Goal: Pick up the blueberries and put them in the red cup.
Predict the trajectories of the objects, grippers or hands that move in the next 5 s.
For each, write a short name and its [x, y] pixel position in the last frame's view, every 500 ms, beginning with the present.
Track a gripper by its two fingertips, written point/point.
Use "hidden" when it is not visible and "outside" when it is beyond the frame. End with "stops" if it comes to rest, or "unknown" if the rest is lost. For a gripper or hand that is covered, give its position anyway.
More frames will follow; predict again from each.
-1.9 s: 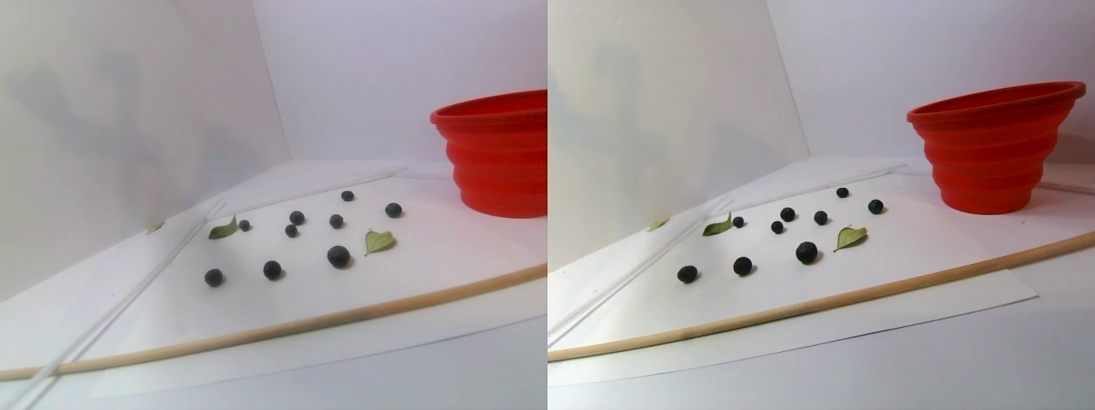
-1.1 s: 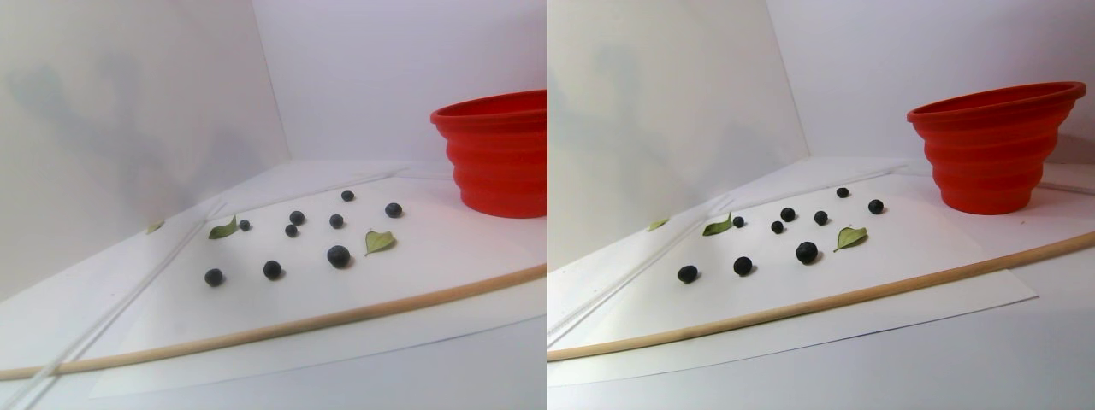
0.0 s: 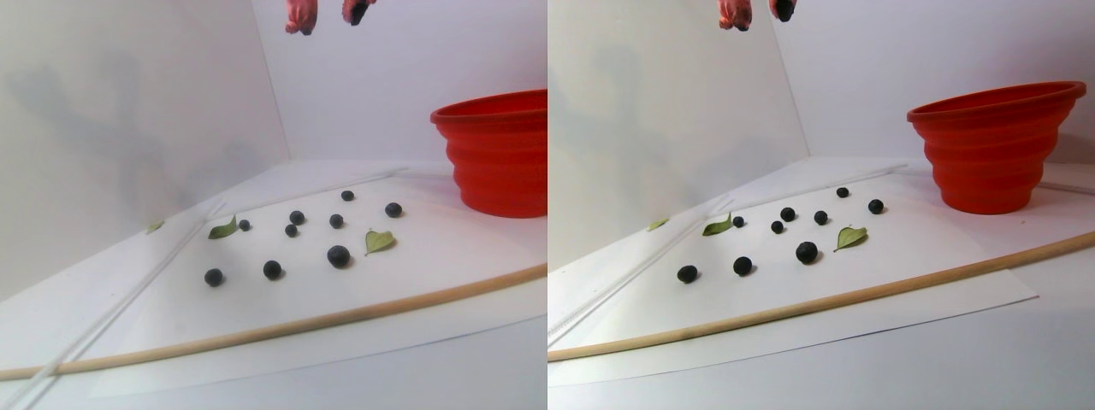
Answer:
black gripper with pink fingertips: [306, 31]/[354, 22] [314, 55]/[359, 47] [322, 78]/[364, 71] [322, 104]/[361, 96] [317, 120]/[353, 113] [313, 138]/[347, 130] [315, 159]/[346, 150] [322, 176]/[351, 166] [322, 188]/[352, 178] [326, 198]/[355, 188] [326, 207]/[355, 195]

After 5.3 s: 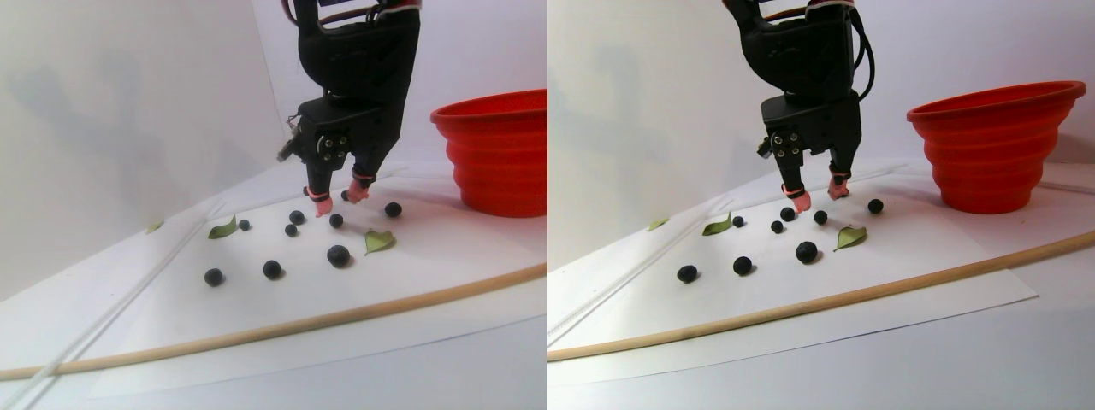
dark blueberry: [337, 220] [337, 220] [337, 220] [337, 220] [337, 219] [340, 211] [342, 203] [344, 186] [352, 162] [369, 139] [389, 118]
black gripper with pink fingertips: [325, 212]/[354, 200] [323, 218]/[350, 205] [322, 225]/[348, 213] [322, 230]/[348, 217] [326, 227]/[345, 215] [328, 219]/[348, 208] [331, 210]/[352, 200] [333, 192]/[354, 181] [342, 169]/[362, 158] [358, 146]/[379, 135] [377, 126]/[399, 114]

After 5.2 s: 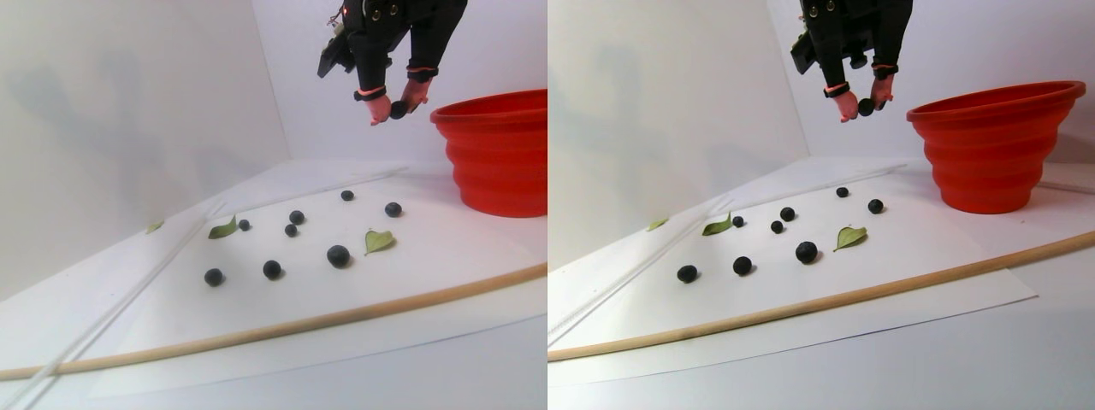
dark blueberry: [397, 109] [433, 95] [466, 74] hidden hidden hidden hidden hidden hidden hidden hidden
black gripper with pink fingertips: [385, 118]/[407, 106] [417, 105]/[443, 91] [450, 86]/[476, 71] [456, 82]/[486, 64] [446, 83]/[480, 63] [402, 87]/[434, 70] [371, 96]/[401, 83] [355, 113]/[384, 103] [348, 131]/[377, 122] [343, 149]/[372, 141] [341, 167]/[370, 160]

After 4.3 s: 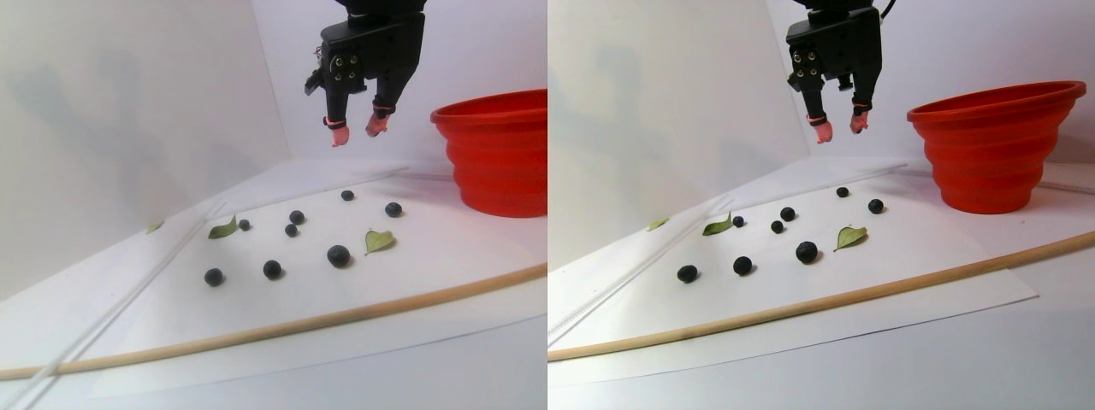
black gripper with pink fingertips: [344, 142]/[373, 133] [342, 160]/[371, 152] [340, 172]/[370, 165] [340, 178]/[369, 171] [338, 187]/[367, 180] [333, 192]/[363, 185] [332, 195]/[362, 188] [335, 198]/[361, 191] [337, 200]/[359, 193] [340, 199]/[358, 193] [342, 192]/[360, 187]

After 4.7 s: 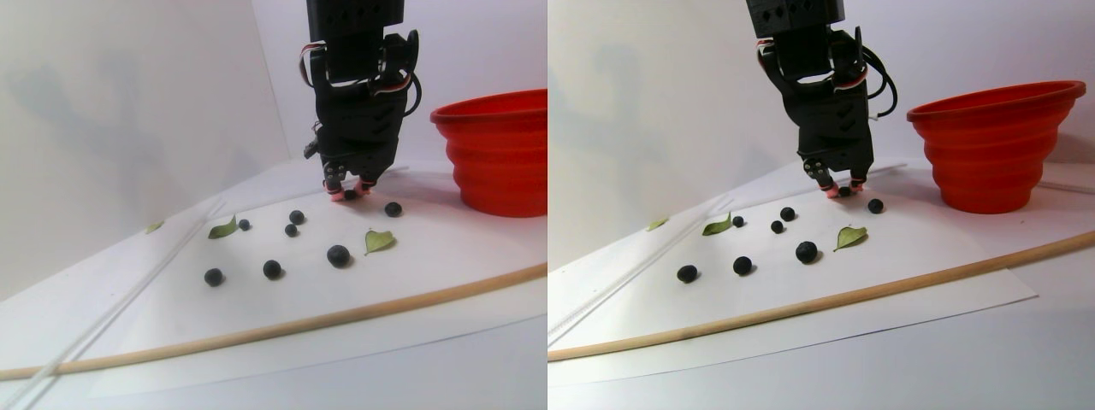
dark blueberry: [349, 195] [353, 184] [357, 173] [361, 162] [370, 149] [381, 132] [396, 109] [421, 88] [454, 70] [492, 64] hidden
black gripper with pink fingertips: [340, 198]/[358, 193] [344, 188]/[362, 182] [347, 178]/[367, 171] [351, 167]/[371, 161] [358, 156]/[380, 148] [369, 139]/[391, 129] [384, 117]/[407, 105] [408, 98]/[433, 85] [439, 82]/[466, 67] [476, 76]/[504, 59] [476, 72]/[512, 53]

